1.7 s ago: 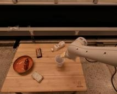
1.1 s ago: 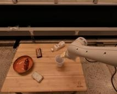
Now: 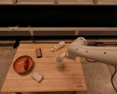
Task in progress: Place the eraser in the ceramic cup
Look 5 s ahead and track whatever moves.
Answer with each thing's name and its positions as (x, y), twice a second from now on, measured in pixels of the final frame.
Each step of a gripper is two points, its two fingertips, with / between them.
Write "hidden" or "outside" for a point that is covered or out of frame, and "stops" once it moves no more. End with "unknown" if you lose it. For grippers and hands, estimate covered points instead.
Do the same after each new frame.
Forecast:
robot's right gripper: (62, 57)/(75, 60) (62, 57)/(75, 60) (58, 57)/(71, 58) (46, 55)/(59, 54) (37, 55)/(49, 51) (33, 54)/(44, 49) (31, 54)/(41, 49) (32, 53)/(42, 48) (33, 52)/(43, 48) (35, 53)/(42, 50) (38, 51)/(40, 51)

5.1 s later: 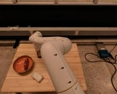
black eraser with label: (39, 53) (40, 50) (45, 49) (50, 48) (55, 48) (58, 50) (58, 53) (58, 55) (55, 54) (52, 53) (52, 53)
robot's right gripper: (39, 51)/(40, 51) (40, 48)/(40, 48) (44, 45)/(45, 45) (50, 44)/(50, 44) (54, 45)/(55, 45) (58, 47)/(58, 47) (57, 51)/(59, 50) (54, 52)/(61, 51) (53, 51)/(62, 49) (53, 50)/(62, 49) (52, 51)/(62, 49)

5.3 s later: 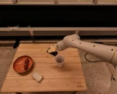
robot's right gripper: (49, 52)/(59, 49) (45, 51)/(55, 47) (44, 51)/(54, 46) (45, 52)/(54, 47) (45, 54)/(54, 49) (45, 54)/(53, 49) (44, 54)/(53, 49) (45, 54)/(53, 49) (48, 53)/(52, 51) (49, 51)/(50, 51) (48, 49)/(48, 49)

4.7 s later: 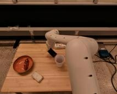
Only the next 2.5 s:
black eraser with label: (52, 53) (53, 51) (54, 50) (55, 50) (58, 51) (59, 53)
robot's right gripper: (49, 50)/(50, 50) (47, 48)/(48, 48) (47, 45)/(47, 45) (52, 45)/(52, 45) (55, 47)/(56, 46) (54, 50)/(59, 48)

